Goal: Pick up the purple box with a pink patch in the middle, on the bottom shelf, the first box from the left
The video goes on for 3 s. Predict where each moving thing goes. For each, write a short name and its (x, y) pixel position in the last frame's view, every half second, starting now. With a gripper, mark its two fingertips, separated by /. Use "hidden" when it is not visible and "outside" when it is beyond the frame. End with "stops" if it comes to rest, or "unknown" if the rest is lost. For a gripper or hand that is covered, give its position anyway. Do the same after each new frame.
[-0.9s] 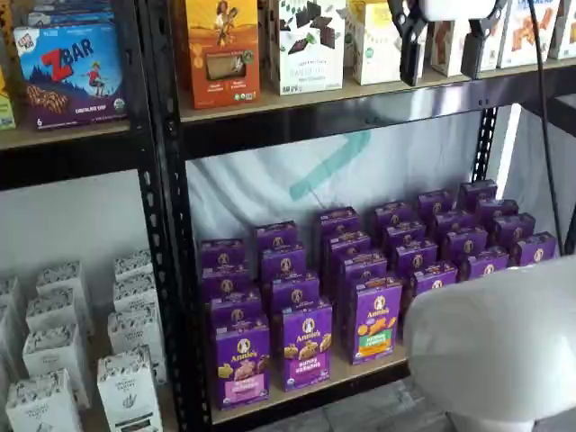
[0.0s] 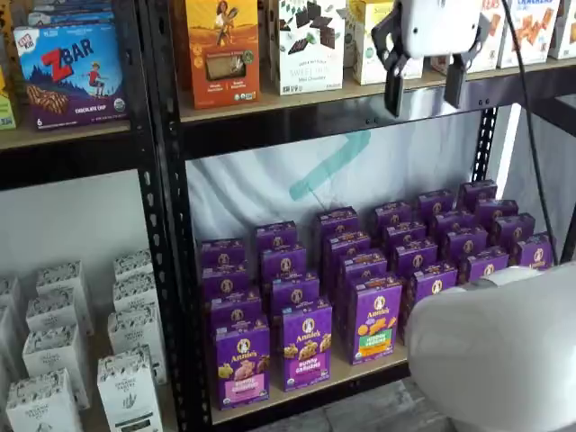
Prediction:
robot gripper: (394, 115)/(455, 107) (374, 173)/(430, 166) (355, 231)/(408, 224) (344, 274)/(393, 269) (335, 309)/(382, 300) (320, 338)/(367, 328) (307, 358)/(354, 348)

